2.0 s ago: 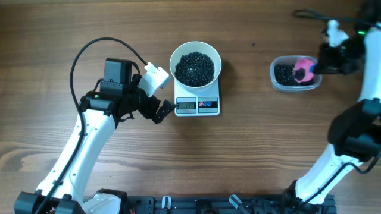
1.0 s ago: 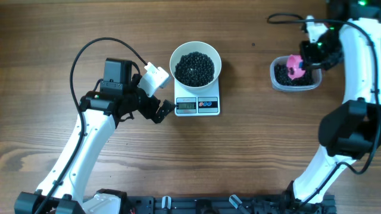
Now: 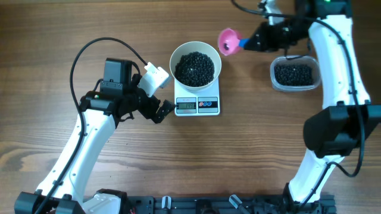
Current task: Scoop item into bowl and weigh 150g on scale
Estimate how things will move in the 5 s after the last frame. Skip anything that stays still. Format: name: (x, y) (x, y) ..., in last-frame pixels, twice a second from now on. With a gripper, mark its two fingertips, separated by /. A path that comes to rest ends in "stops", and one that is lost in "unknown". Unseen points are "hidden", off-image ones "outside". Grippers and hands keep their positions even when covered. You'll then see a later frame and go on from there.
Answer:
pink scoop with blue handle: (236, 42) (208, 51) hidden hidden (266, 24) (305, 65) (302, 72) (299, 80) (297, 84) stops
robot's right gripper: (244, 47)/(244, 47) (209, 55)/(210, 55) (206, 49)/(207, 49) (209, 45)/(210, 44) (269, 34)/(270, 34) (304, 63)/(305, 64) (300, 64)/(303, 68) (292, 72)/(310, 92) (290, 81)/(315, 103) (334, 38)/(355, 69) (349, 28)/(380, 55)

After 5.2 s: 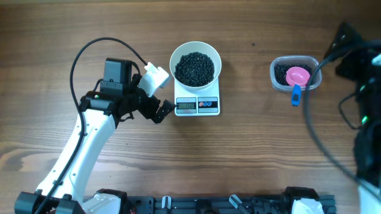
robot's left gripper: (155, 87)/(174, 107) (155, 87)/(174, 107) (155, 87)/(174, 107) (155, 87)/(174, 107) (155, 87)/(174, 107) (155, 87)/(174, 107) (155, 88)/(174, 108) (137, 79)/(165, 95) (102, 90)/(137, 96) (100, 106)/(134, 109) (102, 112)/(135, 115)
robot's right gripper: (341, 26)/outside (303, 96)/(341, 100) (280, 108)/(314, 108) (278, 109)/(311, 108) stops

